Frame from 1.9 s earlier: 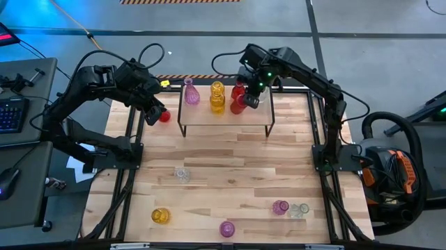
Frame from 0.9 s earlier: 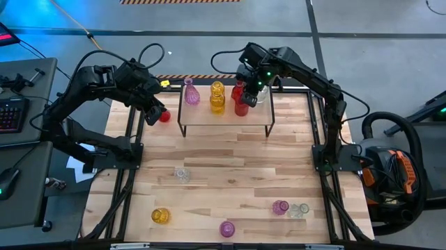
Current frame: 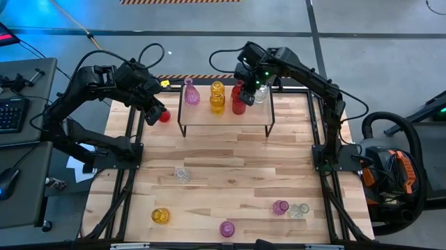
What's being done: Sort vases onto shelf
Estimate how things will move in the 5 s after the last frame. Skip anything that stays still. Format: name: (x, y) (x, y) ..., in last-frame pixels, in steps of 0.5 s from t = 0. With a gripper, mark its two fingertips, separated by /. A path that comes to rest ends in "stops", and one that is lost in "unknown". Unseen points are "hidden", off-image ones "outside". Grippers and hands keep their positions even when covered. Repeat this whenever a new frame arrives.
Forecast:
robot's left gripper: (164, 106)/(166, 109) (164, 106)/(166, 109) (164, 106)/(166, 109) (164, 106)/(166, 109) (164, 106)/(166, 109) (164, 106)/(166, 109) (164, 106)/(166, 109) (164, 106)/(166, 109) (164, 106)/(166, 109) (168, 103)/(169, 106) (173, 98)/(175, 101)
robot's right gripper: (240, 93)/(241, 90) (239, 95)/(240, 92) (240, 92)/(241, 89) (251, 92)/(251, 89) (275, 101)/(275, 101) (286, 120)/(286, 120) (283, 122)/(283, 122) stops

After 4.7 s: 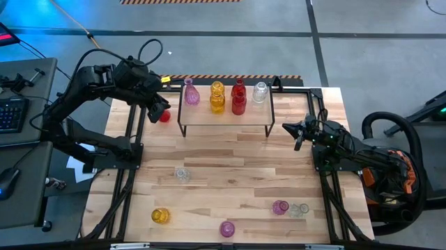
robot's left gripper: (168, 103)/(170, 106) (181, 103)/(183, 105) (200, 123)/(202, 126) (213, 153)/(214, 161) (215, 182)/(216, 194) (223, 196)/(224, 209) (228, 215)/(228, 228) (226, 215)/(225, 228) (227, 216)/(227, 229) (227, 216)/(227, 228) (227, 217)/(226, 223)

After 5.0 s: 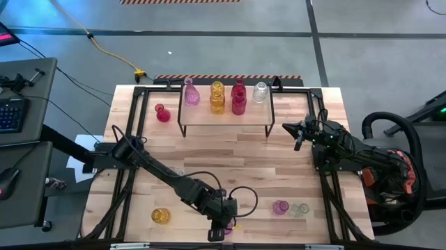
purple glass vase: (224, 227) (225, 226) (225, 224) (222, 219) (220, 210) (217, 201) (203, 172) (196, 140) (191, 117) (190, 111) (192, 109)
robot's left gripper: (227, 217)/(226, 223) (226, 218)/(226, 220) (226, 218)/(226, 219) (225, 214)/(225, 214) (225, 208)/(225, 209) (219, 191)/(219, 192) (207, 162)/(207, 162) (199, 127)/(200, 127) (186, 113)/(186, 114) (190, 106)/(190, 107) (191, 101)/(191, 102)

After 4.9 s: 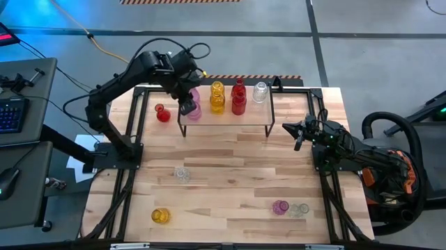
robot's left gripper: (192, 102)/(192, 103) (190, 98)/(190, 99) (190, 99)/(191, 100) (189, 98)/(190, 99) (188, 97)/(190, 99) (187, 96)/(189, 98) (187, 93)/(188, 96) (185, 92)/(187, 94) (182, 90)/(183, 93) (173, 101)/(175, 105) (175, 116)/(176, 120)

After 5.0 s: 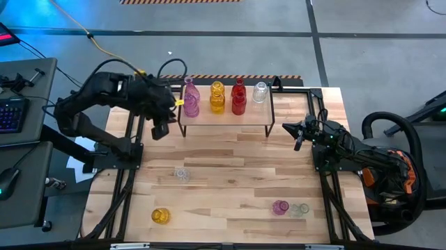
robot's left gripper: (175, 116)/(176, 120) (187, 123)/(188, 127) (203, 138)/(204, 141) (209, 141)/(210, 144) (208, 141)/(210, 144) (201, 142)/(202, 146) (190, 142)/(191, 145) (180, 145)/(181, 149) stops
robot's right gripper: (282, 125)/(282, 125) (282, 125)/(282, 125) (282, 125)/(282, 125) (280, 134)/(280, 134) (283, 134)/(281, 133) (304, 136)/(300, 133) (307, 146)/(311, 145) (300, 165)/(305, 163) (301, 192)/(308, 189) (303, 203)/(310, 199) (302, 209)/(309, 205)

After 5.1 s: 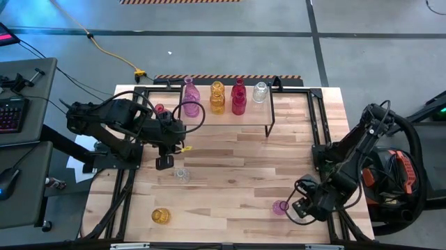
clear glass vase: (298, 210) (298, 210) (298, 210) (299, 208) (297, 192) (284, 152) (269, 113) (260, 102) stops
robot's left gripper: (180, 144)/(180, 148) (180, 144)/(180, 148) (181, 143)/(181, 147) (181, 143)/(181, 147) (181, 143)/(181, 147) (181, 139)/(182, 143) (182, 133)/(183, 137) (182, 128)/(184, 132) (182, 128)/(184, 132) (182, 127)/(184, 130) (182, 124)/(184, 128)
robot's right gripper: (302, 210)/(309, 206) (305, 208)/(313, 204) (305, 211)/(310, 208) (308, 210)/(309, 210) (310, 191)/(310, 191) (285, 151)/(285, 151) (280, 108)/(280, 108) (267, 98)/(267, 98) stops

